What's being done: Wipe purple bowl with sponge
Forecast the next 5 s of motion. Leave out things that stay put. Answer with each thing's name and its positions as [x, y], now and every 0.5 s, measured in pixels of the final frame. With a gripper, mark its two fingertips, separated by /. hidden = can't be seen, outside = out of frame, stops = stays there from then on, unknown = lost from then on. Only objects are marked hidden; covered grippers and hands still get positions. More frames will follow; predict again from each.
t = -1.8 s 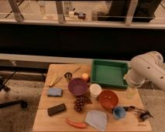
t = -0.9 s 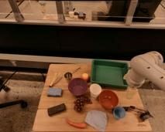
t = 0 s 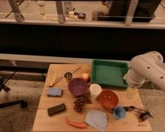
robot's right gripper: [129, 97]/[124, 78] [129, 97]/[124, 78] [129, 97]/[124, 78] [128, 97]/[124, 78] [122, 98]/[117, 79] [117, 99]/[110, 80] [111, 101]/[103, 82] [103, 102]/[95, 83] [96, 104]/[89, 85] [88, 105]/[82, 86] [82, 107]/[76, 87]

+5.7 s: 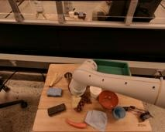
robot's right gripper: [73, 106]/[69, 87] [68, 106]/[65, 87] [65, 105]/[62, 87] [61, 104]/[59, 86] [58, 104]/[56, 86] [56, 102]/[54, 85] [56, 99]/[54, 83] [55, 98]/[55, 82] [54, 98]/[54, 83] [55, 99]/[54, 84] [55, 99]/[55, 85]

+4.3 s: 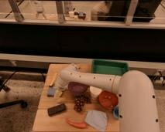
blue sponge: [55, 92] [55, 92] [55, 92] [55, 93] [54, 92] [54, 90] [53, 87] [52, 84] [53, 80] [57, 77] [60, 74]
robot's right gripper: [54, 99]/[54, 83] [55, 99]/[55, 84] [55, 97]/[54, 88] [55, 93]/[55, 91] [55, 91]/[55, 90] [54, 89]/[54, 88] [54, 87]/[54, 85] [53, 84]/[53, 82] [53, 79]/[53, 78] [56, 75]/[56, 74] [60, 72]/[60, 71]

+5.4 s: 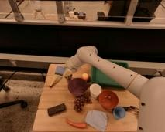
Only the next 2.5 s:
blue sponge: [62, 71] [66, 71] [69, 71] [72, 74] [74, 78] [75, 81]
robot's right gripper: [64, 71]/[64, 69] [67, 70]/[67, 69] [70, 71]/[70, 69] [72, 74]/[72, 72] [75, 76]/[75, 75] [77, 81]/[77, 80]

